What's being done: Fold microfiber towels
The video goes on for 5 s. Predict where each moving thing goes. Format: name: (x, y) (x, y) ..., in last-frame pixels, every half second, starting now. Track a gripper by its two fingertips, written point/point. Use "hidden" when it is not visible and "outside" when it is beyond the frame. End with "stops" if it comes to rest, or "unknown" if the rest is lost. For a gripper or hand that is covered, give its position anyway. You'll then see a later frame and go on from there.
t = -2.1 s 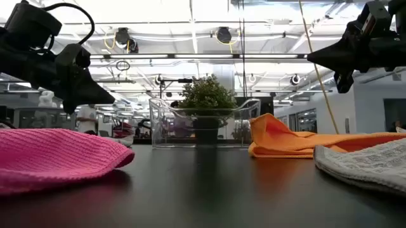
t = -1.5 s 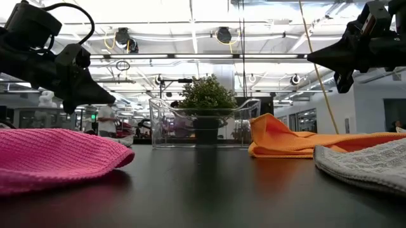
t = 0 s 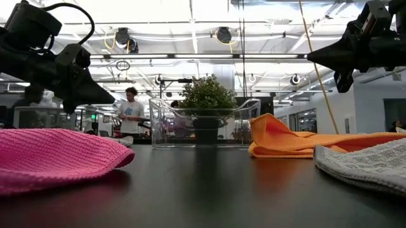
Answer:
robot's left gripper: (115, 100)/(115, 99) (115, 100)/(115, 99) (117, 96)/(117, 95) (124, 69)/(124, 67) (125, 33)/(125, 31) (134, 29)/(134, 28) (133, 35)/(133, 34) (132, 36)/(133, 35) (130, 44)/(131, 42) (131, 44)/(131, 43) (146, 44)/(146, 43)
robot's right gripper: (309, 62)/(309, 62) (309, 62)/(309, 62) (309, 62)/(309, 62) (307, 65)/(307, 65) (306, 17)/(306, 17) (291, 51)/(291, 51) (331, 85)/(331, 85) (336, 114)/(335, 114) (335, 142)/(333, 140) (321, 144)/(320, 143) (291, 127)/(291, 127)

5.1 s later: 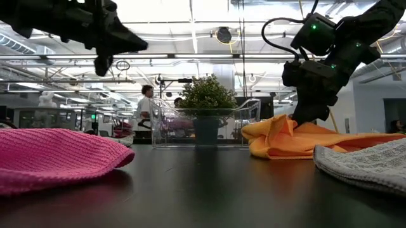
orange microfiber towel: (309, 139) (288, 129) (270, 109) (252, 88) (254, 73) (273, 68) (282, 101) (265, 101) (277, 108) (292, 114) (289, 113)
robot's left gripper: (151, 44)/(151, 44) (185, 43)/(185, 42) (187, 58)/(188, 58) (202, 33)/(203, 32) (198, 40)/(198, 39) (195, 45)/(195, 45) (201, 41)/(201, 40) (207, 39)/(208, 38) (207, 40)/(207, 39) (206, 61)/(207, 60) (237, 71)/(238, 70)
robot's right gripper: (291, 126)/(291, 126) (268, 99)/(268, 99) (238, 13)/(238, 13) outside outside outside (264, 51)/(264, 51) (235, 20)/(235, 20) (298, 42)/(298, 42) (300, 53)/(300, 53) (286, 49)/(286, 49)

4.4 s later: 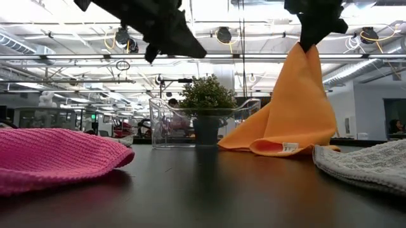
orange microfiber towel: (292, 114) (290, 113) (288, 111) (285, 110) (284, 109) (283, 107) (281, 105) (255, 97) (243, 93) (240, 93) (237, 92)
robot's left gripper: (208, 56)/(209, 55) (231, 72)/(232, 71) (247, 89)/(247, 90) (266, 103)/(268, 108) (268, 122)/(270, 132) (269, 134)/(270, 145) (263, 123)/(265, 128) (232, 49)/(232, 49) outside outside outside
robot's right gripper: (301, 53)/(301, 53) (286, 49)/(286, 49) (286, 48)/(286, 48) (284, 45)/(284, 45) (282, 43)/(282, 43) (275, 38)/(275, 38) (274, 38)/(274, 38) (285, 44)/(285, 44) (291, 43)/(291, 43) (308, 71)/(308, 71) (299, 87)/(299, 87)

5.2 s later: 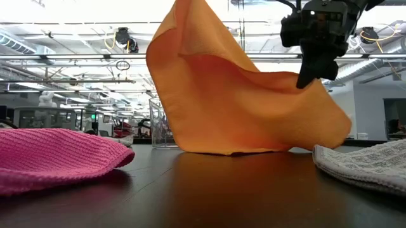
orange microfiber towel: (235, 92) (250, 85) (237, 87) (198, 94) (200, 93) (202, 92) (204, 91) (202, 89) (201, 86) stops
robot's right gripper: (299, 87)/(299, 87) (288, 23)/(288, 23) (286, 36)/(286, 36) (275, 20)/(276, 26) (234, 18)/(234, 24) (221, 25)/(221, 32) outside/(217, 7) (200, 13)/(202, 18) outside outside outside

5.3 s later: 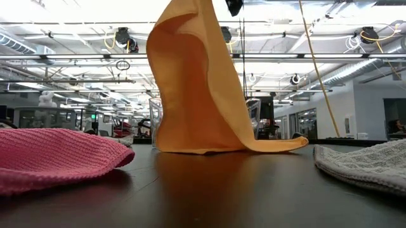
orange microfiber towel: (200, 84) (203, 84) (214, 85) (225, 93) (222, 94) (222, 93) (222, 93) (221, 93) (212, 89) (200, 84) (194, 81)
robot's left gripper: outside outside (190, 14)/(191, 14) (202, 22)/(204, 27) outside (203, 19)/(213, 24) (189, 9)/(202, 15) (193, 39)/(205, 40) (199, 36)/(199, 36) outside outside
robot's right gripper: outside outside outside outside (221, 8)/(221, 8) (219, 1)/(219, 1) (219, 1)/(219, 1) outside outside outside outside

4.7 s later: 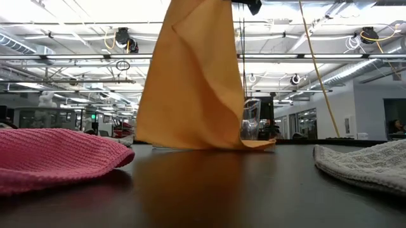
orange microfiber towel: (195, 82) (193, 80) (192, 79) (191, 78) (190, 76) (190, 76) (178, 86) (173, 86) (171, 83) stops
robot's right gripper: outside outside outside outside outside outside outside outside (193, 33)/(193, 34) (239, 86)/(237, 87) (211, 77)/(211, 79)

